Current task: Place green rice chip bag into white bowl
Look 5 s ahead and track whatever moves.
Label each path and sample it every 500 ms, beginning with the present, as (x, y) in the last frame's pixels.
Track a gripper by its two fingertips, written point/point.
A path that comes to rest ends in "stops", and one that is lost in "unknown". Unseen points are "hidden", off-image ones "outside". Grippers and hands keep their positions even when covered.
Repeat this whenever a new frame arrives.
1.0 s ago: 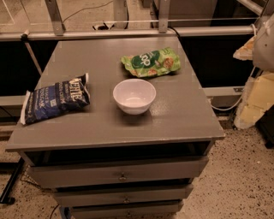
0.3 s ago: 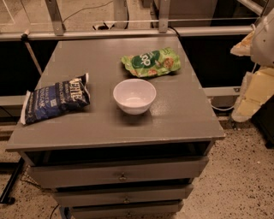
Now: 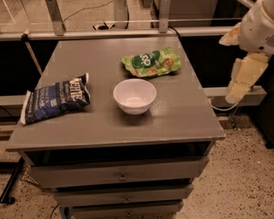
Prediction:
robot gripper: (230, 101)/(220, 42) (216, 81)/(205, 27) (205, 76)/(196, 24) (196, 75)/(189, 24) (180, 74)/(174, 27) (173, 74)/(168, 29) (168, 75)/(163, 32) (163, 76)/(157, 35) (160, 77)/(152, 37) (153, 74)/(149, 49) (149, 69)/(147, 56)

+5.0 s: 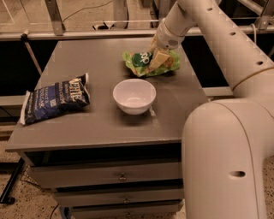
green rice chip bag: (152, 62) (156, 54) (155, 48) (150, 47) (142, 50) (138, 57) (133, 64) (133, 73) (133, 78) (132, 78) (130, 80)
robot gripper: (149, 69)/(147, 56) (154, 56)/(152, 49) (154, 49)/(152, 43) (150, 48)/(148, 41) (143, 50)/(140, 44) (138, 58)/(135, 50) (134, 65)/(131, 56) (134, 75)/(130, 66) (135, 80)/(131, 71) (133, 79)/(130, 71) (137, 84)/(123, 60)

